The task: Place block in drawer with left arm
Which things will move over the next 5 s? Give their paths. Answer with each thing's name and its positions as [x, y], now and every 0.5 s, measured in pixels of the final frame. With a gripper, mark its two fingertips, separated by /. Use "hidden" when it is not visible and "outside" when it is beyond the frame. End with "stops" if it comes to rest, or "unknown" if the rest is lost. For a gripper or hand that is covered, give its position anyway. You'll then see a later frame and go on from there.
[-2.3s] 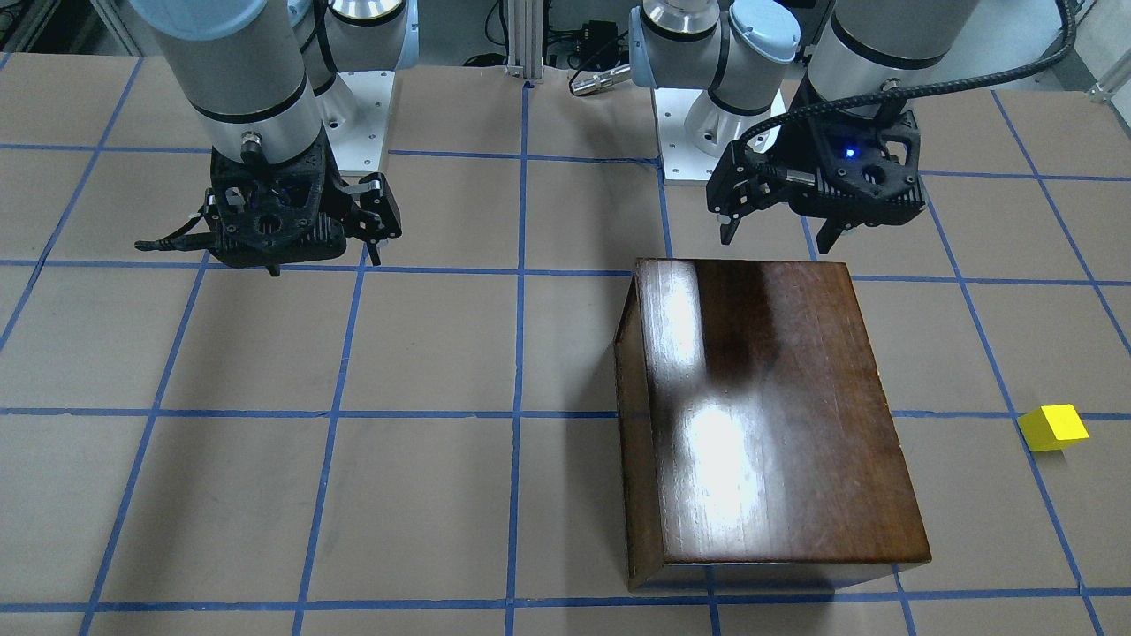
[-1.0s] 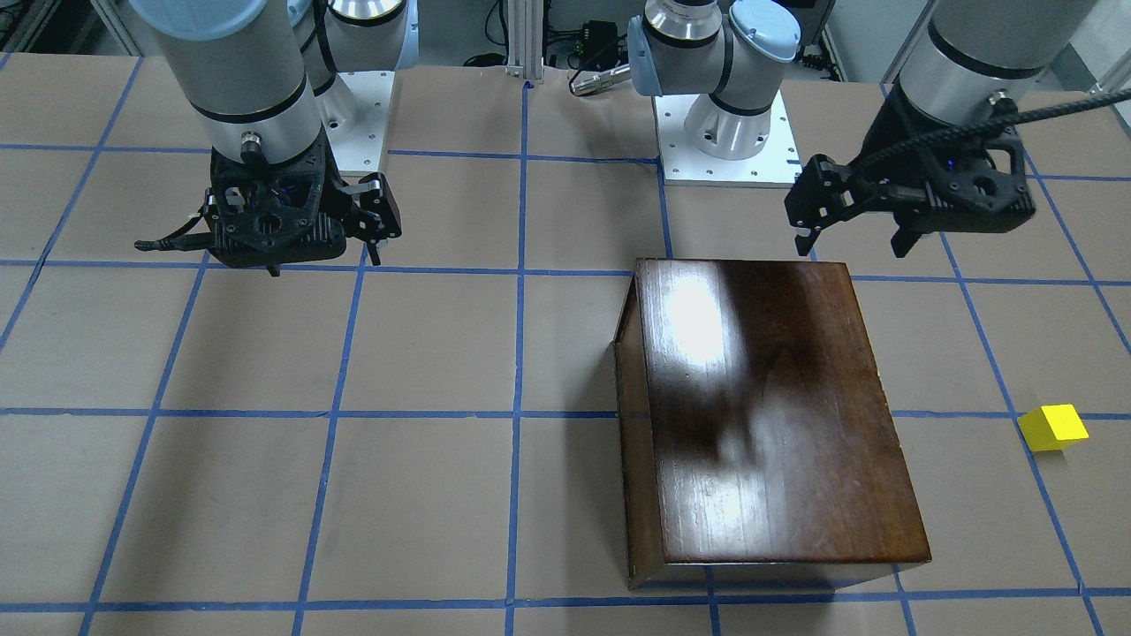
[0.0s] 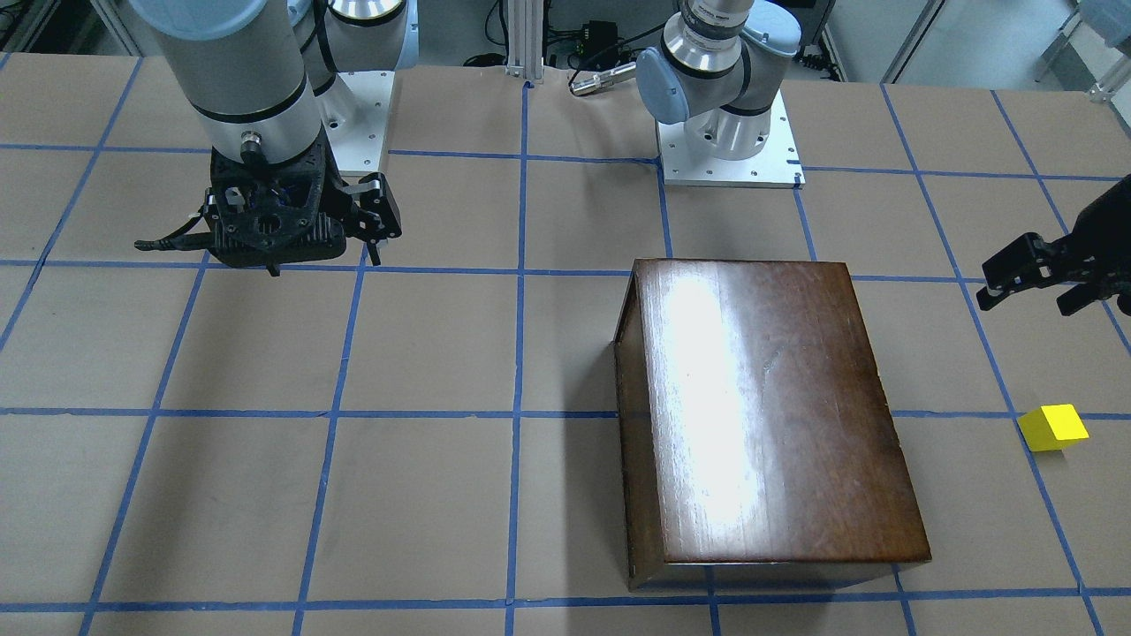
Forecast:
light wooden drawer with dark front: [769, 419] [769, 419] [769, 419] [772, 419] [777, 419] [783, 419] [810, 419] [844, 419] [868, 419] [883, 419] [889, 419]
robot's left gripper: [1057, 304]/[982, 300] [995, 351]/[935, 342] [940, 379]/[892, 374] [921, 395]/[876, 392] [910, 409]/[866, 406] [914, 421]/[868, 416] [946, 417]/[903, 412] [979, 408]/[938, 404] [1000, 402]/[960, 398] [1022, 392]/[981, 389] [1065, 341]/[1015, 338]

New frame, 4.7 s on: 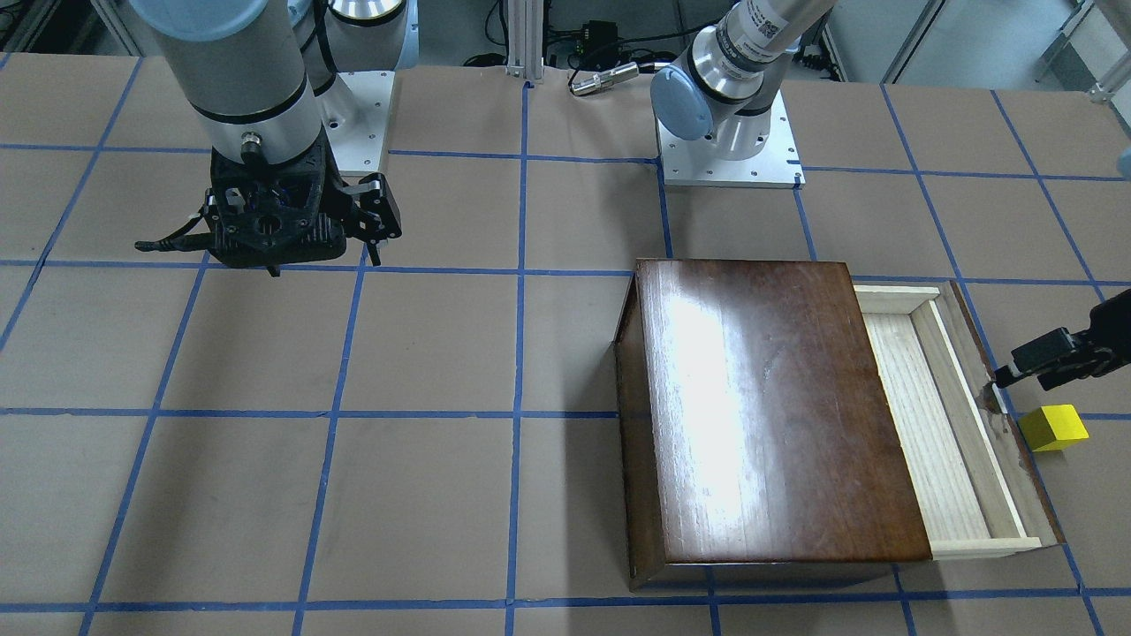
robot's left gripper: [1036, 384]/[993, 381] [1073, 303]/[1020, 298] [1066, 216]/[1003, 211] [943, 228]/[868, 223] [846, 242]/[763, 239] [834, 245]/[749, 242] [907, 257]/[822, 249] [1048, 281]/[966, 253] [1124, 327]/[1053, 279] [1123, 393]/[1074, 335] [1098, 423]/[1063, 365]

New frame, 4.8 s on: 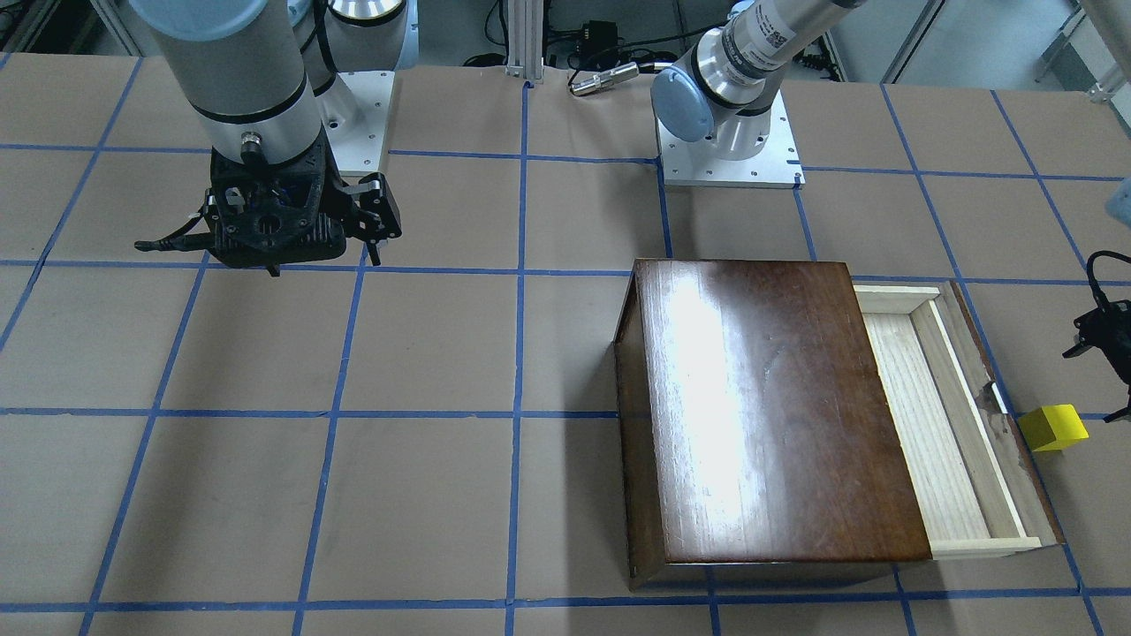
yellow block: [1051, 428] [1051, 428] [1051, 427] [1049, 426] [1048, 426] [1049, 425] [1081, 402] [1072, 379] [1042, 356] [994, 369] [940, 394]
robot's left gripper: [1108, 416]/[1070, 357] [1086, 434]/[1052, 377] [1071, 450]/[1038, 394] [1061, 455]/[1029, 400] [1052, 452]/[1028, 411] [1049, 449]/[1031, 417] [1074, 438]/[1053, 405] [1111, 387]/[1086, 351] [1041, 383]/[1015, 343] [940, 409]/[925, 369] [907, 428]/[895, 390]

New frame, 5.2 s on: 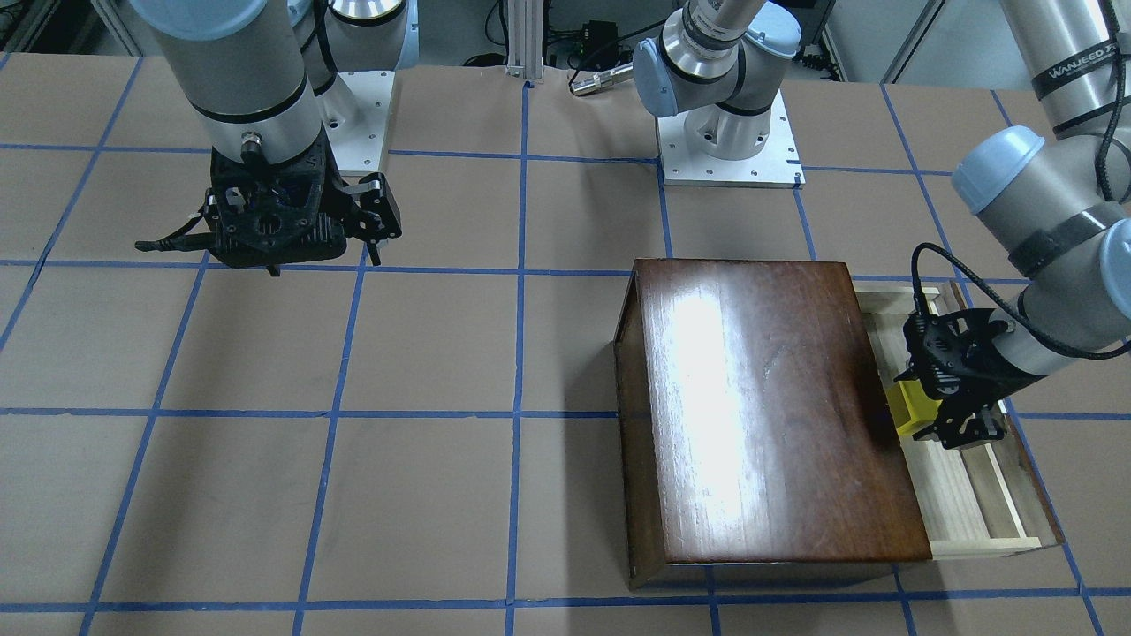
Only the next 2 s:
robot's left gripper: [915, 430]/[900, 385] [960, 376]/[927, 306] [971, 259]/[912, 197] [896, 255]/[816, 212] [842, 237]/[755, 230]

